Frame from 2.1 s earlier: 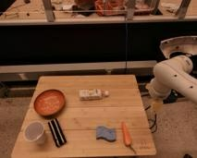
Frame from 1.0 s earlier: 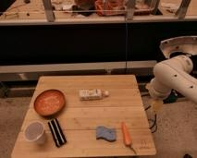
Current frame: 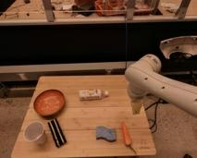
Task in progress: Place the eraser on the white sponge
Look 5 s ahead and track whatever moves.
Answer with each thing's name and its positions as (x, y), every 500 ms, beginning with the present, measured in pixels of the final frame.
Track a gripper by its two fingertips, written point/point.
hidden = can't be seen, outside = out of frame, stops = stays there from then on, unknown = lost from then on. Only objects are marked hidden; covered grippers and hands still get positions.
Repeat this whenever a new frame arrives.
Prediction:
robot's right gripper: (134, 113)/(127, 91) (123, 114)/(114, 92) (115, 115)/(104, 94) (108, 116)/(97, 96) (101, 117)/(89, 98) (96, 119)/(84, 99) (89, 121)/(75, 103) (85, 123)/(69, 106) (82, 124)/(65, 110) (81, 126)/(62, 113) (79, 127)/(58, 117)

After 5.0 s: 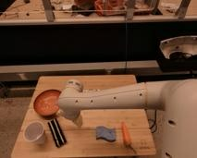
robot's right gripper: (79, 127)/(58, 117) (76, 128)/(55, 121) (74, 129)/(51, 126) (72, 130)/(49, 130) (71, 130)/(48, 132) (70, 131)/(47, 133) (70, 131)/(47, 134) stops

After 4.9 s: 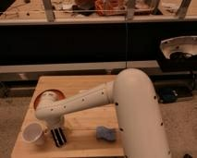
black striped eraser: (57, 133) (57, 133) (57, 133) (57, 133) (57, 133) (57, 133) (57, 133) (58, 133) (59, 134) (60, 134) (62, 131)
robot's right gripper: (69, 131)/(46, 135) (69, 131)/(46, 135) (69, 131)/(46, 135) (69, 131)/(46, 135) (69, 131)/(46, 135) (69, 131)/(46, 134) (69, 131)/(46, 134) (65, 131)/(50, 134) (65, 130)/(51, 132) (59, 130)/(57, 131) (59, 128)/(58, 128)

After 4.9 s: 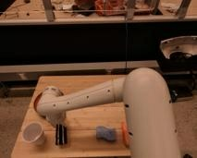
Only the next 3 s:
black striped eraser: (61, 132) (66, 129) (72, 125) (79, 123) (87, 122) (96, 122) (100, 124)
robot's right gripper: (60, 128)/(58, 129) (63, 126)/(62, 126) (70, 122)/(68, 122) (77, 119)/(76, 119) (86, 116)/(85, 115) (95, 117)/(93, 117) (103, 121)/(101, 121)

